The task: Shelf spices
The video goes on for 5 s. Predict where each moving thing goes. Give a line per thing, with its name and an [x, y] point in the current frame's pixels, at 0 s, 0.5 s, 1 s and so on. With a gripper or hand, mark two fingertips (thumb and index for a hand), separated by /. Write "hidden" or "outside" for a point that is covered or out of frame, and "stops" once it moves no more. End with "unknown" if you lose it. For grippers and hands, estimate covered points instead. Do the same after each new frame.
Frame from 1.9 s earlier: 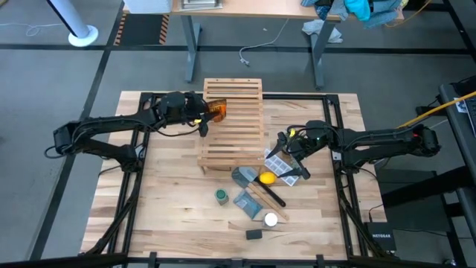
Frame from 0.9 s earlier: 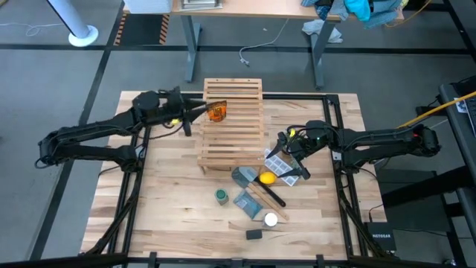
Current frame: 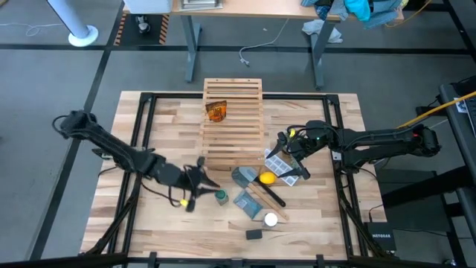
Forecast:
hand on the left: outside outside outside outside [71, 20]/[68, 28] [50, 32]/[48, 37] outside outside outside outside outside
robot's left gripper: [221, 188]/[221, 191] [235, 194]/[234, 199] [242, 197]/[240, 208] [256, 208]/[255, 220] [262, 211]/[261, 223] [264, 213]/[263, 225] [269, 216]/[268, 228] [271, 214]/[269, 226] [268, 212]/[267, 224] stops
robot's right gripper: [277, 177]/[266, 158] [275, 174]/[265, 155] [273, 171]/[265, 152] [273, 172]/[265, 152] [273, 172]/[265, 152] [273, 172]/[265, 152] [273, 172]/[265, 152] [273, 172]/[265, 153] [291, 184]/[281, 166] [295, 209]/[288, 188] [281, 224]/[278, 203]

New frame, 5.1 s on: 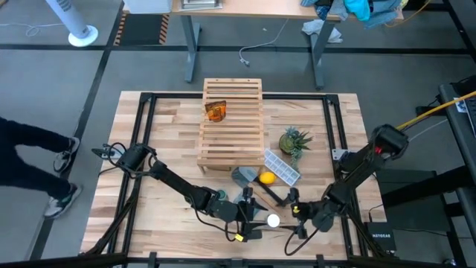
white-capped spice bottle: [271, 222] [271, 222] [271, 221] [268, 216] [267, 215] [265, 216] [264, 219] stops
robot's right gripper: [279, 226]/[276, 206] [275, 231]/[272, 211] [270, 225]/[268, 205] [262, 223]/[261, 204] [259, 226]/[258, 206] [255, 225]/[254, 206] [254, 224]/[253, 204] [248, 229]/[246, 209] [247, 229]/[245, 209] [247, 228]/[245, 208] [251, 223]/[251, 203]

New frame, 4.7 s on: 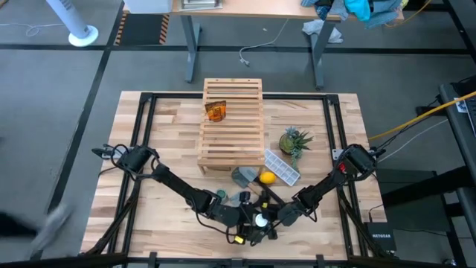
white-capped spice bottle: [260, 221] [260, 218] [260, 217] [261, 210] [257, 169] [246, 131] [239, 123] stops
hand on the left: outside [36, 73]/[40, 83] [56, 27]/[61, 32] [35, 9]/[40, 12] outside outside outside outside outside outside outside
robot's left gripper: [264, 212]/[263, 223] [263, 210]/[263, 220] [262, 211]/[261, 221] [264, 204]/[264, 215] [261, 162]/[262, 173] [243, 118]/[247, 127] [239, 116]/[242, 125] [238, 114]/[243, 125] [241, 107]/[248, 121] [231, 114]/[237, 131] [204, 172]/[208, 190]
robot's right gripper: [248, 227]/[247, 207] [252, 225]/[251, 204] [260, 223]/[259, 202] [279, 219]/[282, 197] stops

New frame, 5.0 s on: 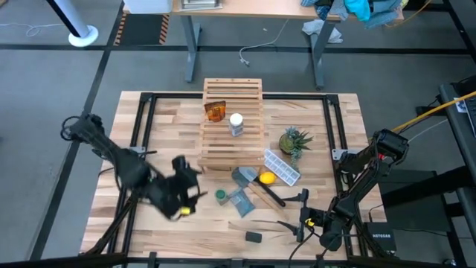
green-capped spice jar: [222, 197] [222, 197] [222, 197] [221, 194] [219, 189] [220, 190] [221, 192] [225, 197] [227, 174] [224, 157] [220, 142]
robot's left gripper: [204, 172]/[208, 190] [205, 194]/[209, 209] [213, 191]/[220, 205] [219, 187]/[227, 200] [219, 179]/[227, 191] [222, 180]/[230, 193] [224, 184]/[228, 191] [228, 188]/[232, 196] [231, 166]/[235, 175] [234, 136]/[239, 146] [225, 134]/[229, 143]

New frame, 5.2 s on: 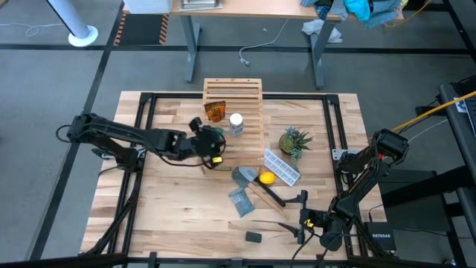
robot's left gripper: [220, 131]/[225, 139] [223, 133]/[226, 142] [224, 127]/[227, 135] [222, 129]/[226, 138] [222, 128]/[227, 139] [228, 120]/[233, 131] [225, 113]/[229, 126] [210, 149]/[208, 165] [214, 208]/[211, 224] [221, 215]/[219, 230] [227, 219]/[226, 233]
robot's right gripper: [278, 223]/[280, 202] [278, 222]/[280, 201] [278, 222]/[280, 201] [278, 222]/[280, 201] [278, 222]/[280, 201] [278, 222]/[280, 201] [278, 222]/[280, 201] [278, 224]/[280, 202] [278, 227]/[279, 205] [275, 234]/[276, 212] [260, 246]/[262, 224]

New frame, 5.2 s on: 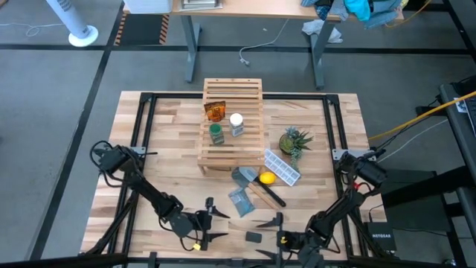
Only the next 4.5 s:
black rectangular spice tin: [254, 237] [254, 237] [254, 238] [254, 238] [254, 238] [253, 236] [252, 232] [249, 225] [246, 197] [242, 166]
robot's left gripper: [230, 218]/[228, 233] [231, 220]/[229, 235] [231, 221]/[228, 235] [230, 222]/[227, 237] [229, 222]/[227, 237] [229, 222]/[227, 237] [229, 222]/[227, 237] [229, 222]/[227, 237] [229, 223]/[227, 238] [227, 227]/[224, 242]
robot's right gripper: [255, 249]/[257, 226] [255, 253]/[255, 231] [253, 255]/[253, 232] [252, 249]/[253, 227] [252, 246]/[254, 225] [249, 245]/[250, 224] [245, 236]/[245, 228] [242, 231]/[242, 225] [240, 200]/[241, 194] [235, 170]/[235, 164]

